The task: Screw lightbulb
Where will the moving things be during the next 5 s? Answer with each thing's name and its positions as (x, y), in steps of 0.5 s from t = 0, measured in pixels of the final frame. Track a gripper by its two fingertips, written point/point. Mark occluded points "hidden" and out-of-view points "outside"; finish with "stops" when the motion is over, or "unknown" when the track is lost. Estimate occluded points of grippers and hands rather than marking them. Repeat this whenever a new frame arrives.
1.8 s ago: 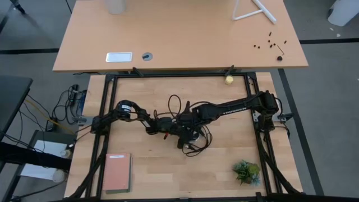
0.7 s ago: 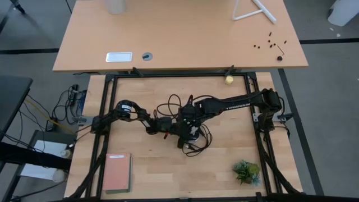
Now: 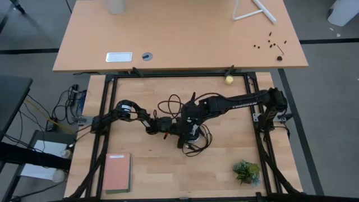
white light bulb: (194, 129) (194, 129) (194, 129) (194, 129) (193, 129) (193, 128) (193, 128) (193, 123) (191, 118) stops
round silver lamp base: (191, 135) (191, 135) (191, 135) (191, 135) (191, 134) (191, 134) (191, 134) (191, 131) (190, 126) stops
coiled black power cord: (198, 142) (198, 142) (198, 142) (198, 142) (198, 142) (198, 141) (198, 141) (199, 138) (199, 132) (198, 129) (197, 129)
robot's left gripper: (197, 131)/(197, 137) (197, 130)/(197, 136) (197, 130)/(197, 136) (197, 130)/(197, 136) (197, 131)/(196, 137) (197, 131)/(196, 137) (197, 129)/(197, 135) (196, 127)/(197, 133) (193, 117)/(196, 123) (194, 118)/(196, 124) (187, 117)/(190, 126)
robot's right gripper: (185, 126)/(192, 120) (185, 130)/(193, 123) (185, 132)/(191, 124) (184, 131)/(190, 122) (181, 122)/(188, 113) (198, 126)/(205, 115) (203, 132)/(211, 123) (200, 129)/(205, 119) (198, 125)/(202, 115) (195, 126)/(198, 116) (195, 126)/(198, 116)

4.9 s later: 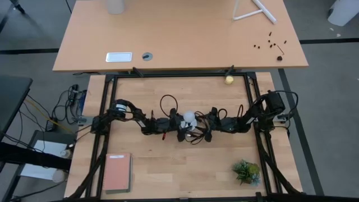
white light bulb: (189, 117) (186, 118) (182, 119) (181, 119) (182, 120) stops
robot's left gripper: (190, 117)/(193, 126) (185, 118)/(187, 127) (186, 120)/(188, 129) (187, 120)/(189, 129) (187, 117)/(188, 127) (187, 115)/(189, 124) (188, 115)/(190, 125) (188, 115)/(190, 125) (185, 114)/(187, 126) (179, 119)/(181, 130) (179, 119)/(181, 129)

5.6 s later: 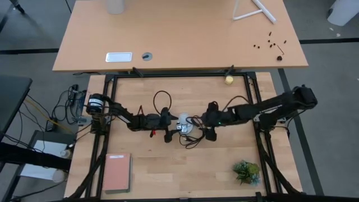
robot's left gripper: (181, 119)/(182, 129) (182, 119)/(183, 130) (185, 120)/(186, 129) (186, 120)/(187, 128) (186, 122)/(187, 129) (186, 121)/(187, 129) (189, 121)/(189, 128) stops
robot's right gripper: (199, 129)/(200, 118) (199, 125)/(200, 114) (199, 122)/(199, 110) (196, 123)/(196, 112) (193, 122)/(187, 111) (193, 121)/(186, 111) (196, 126)/(190, 113) (193, 128)/(187, 114) (191, 128)/(185, 114) (189, 128)/(183, 114) (190, 131)/(181, 119)

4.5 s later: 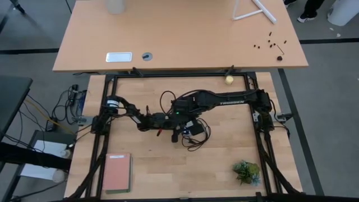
robot's right gripper: (189, 128)/(183, 114) (190, 131)/(181, 119) (192, 129)/(182, 118) (190, 129)/(181, 118) (190, 131)/(181, 120) (189, 131)/(183, 119) (188, 131)/(185, 121) (188, 130)/(186, 121) (186, 128)/(187, 119) (183, 126)/(188, 119) (182, 125)/(190, 121)

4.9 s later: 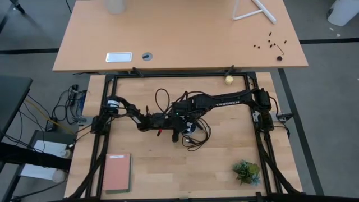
robot's right gripper: (182, 125)/(189, 120) (182, 125)/(191, 122) (182, 123)/(191, 119) (178, 117)/(184, 109) (192, 123)/(187, 112) (194, 125)/(186, 116) (190, 125)/(183, 116) (189, 127)/(182, 118) (190, 126)/(183, 114) (190, 127)/(183, 116) (189, 126)/(183, 117)

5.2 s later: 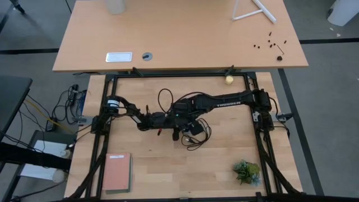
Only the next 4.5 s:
robot's right gripper: (188, 126)/(183, 117) (186, 128)/(186, 118) (183, 125)/(189, 117) (183, 125)/(190, 120) (181, 128)/(190, 120) (184, 126)/(191, 116) (189, 127)/(186, 114) (189, 127)/(182, 116) (186, 127)/(182, 119) (180, 124)/(183, 117)

